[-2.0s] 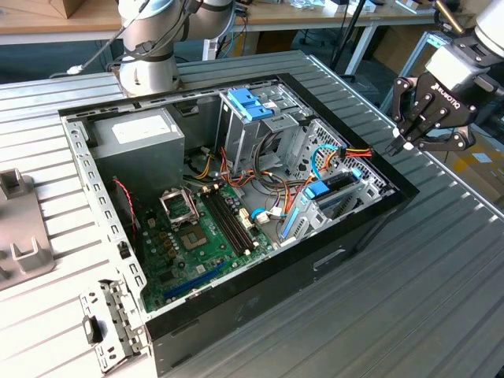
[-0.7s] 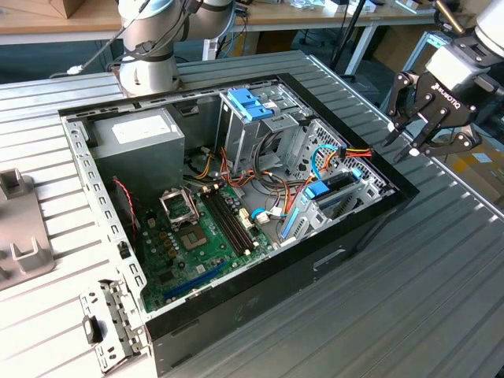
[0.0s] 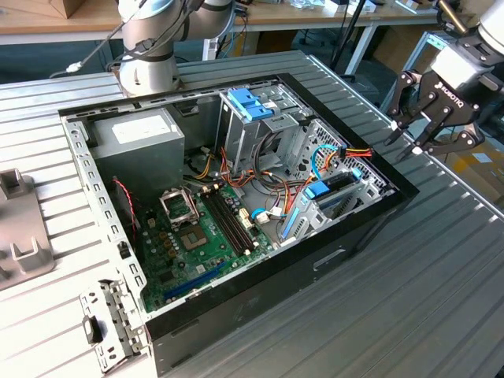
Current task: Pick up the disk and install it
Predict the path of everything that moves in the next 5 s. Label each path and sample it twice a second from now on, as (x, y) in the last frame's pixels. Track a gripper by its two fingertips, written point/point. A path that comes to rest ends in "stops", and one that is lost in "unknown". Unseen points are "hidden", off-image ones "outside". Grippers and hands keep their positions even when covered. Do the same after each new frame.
gripper: (390, 141)/(402, 154) (390, 141)/(403, 154) (389, 141)/(402, 153) (386, 140)/(399, 152) (382, 141)/(395, 152) (380, 141)/(393, 152) (378, 142)/(392, 152) (376, 142)/(390, 152) (374, 142)/(388, 152) (372, 142)/(386, 151) (369, 142)/(384, 151)

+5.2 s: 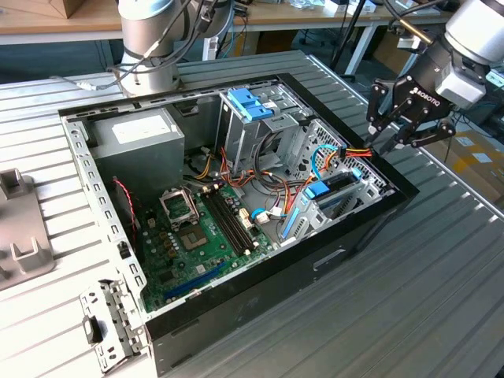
gripper: (369, 142)/(383, 151) (367, 142)/(381, 150) (365, 143)/(379, 150) (363, 143)/(377, 150) (365, 144)/(379, 150) (368, 146)/(382, 152) (369, 148)/(383, 153) (370, 148)/(384, 153) (370, 148)/(384, 153) (374, 150)/(379, 152) (375, 150)/(379, 152)

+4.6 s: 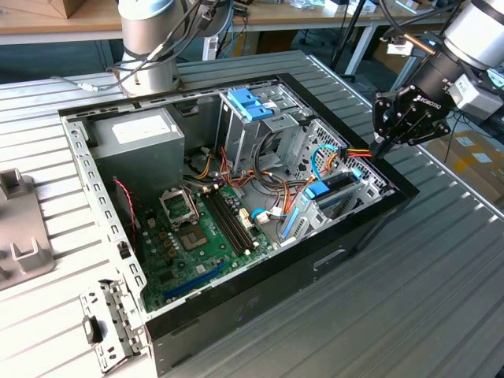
black SATA power connector with colored wires: (371, 154) (371, 154) (371, 153) (373, 152) (373, 151) (371, 151) (367, 153) (362, 155) (357, 156) (352, 158) (349, 160)
gripper: (375, 150)/(379, 152) (375, 150)/(379, 152) (375, 150)/(379, 152) (376, 149)/(379, 150) (377, 147)/(381, 148) (375, 147)/(379, 149) (369, 149)/(373, 151) (364, 151)/(368, 152) (360, 153)/(364, 154) (356, 154)/(360, 156) (354, 156)/(357, 158)

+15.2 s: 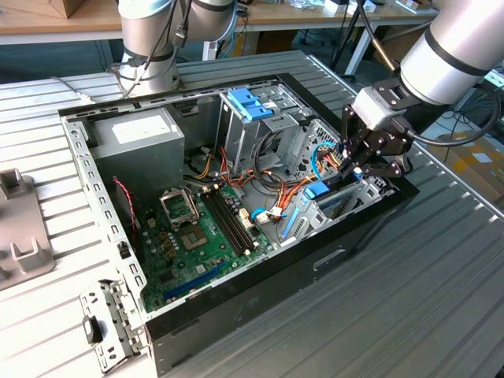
gripper: (345, 169)/(348, 172) (345, 169)/(347, 172) (344, 170)/(347, 174) (347, 161)/(352, 168) (349, 161)/(351, 163) (351, 160)/(351, 161) (355, 159)/(356, 159) (358, 157)/(358, 158) (360, 155)/(361, 156) (364, 153)/(365, 153) (367, 151)/(367, 151)

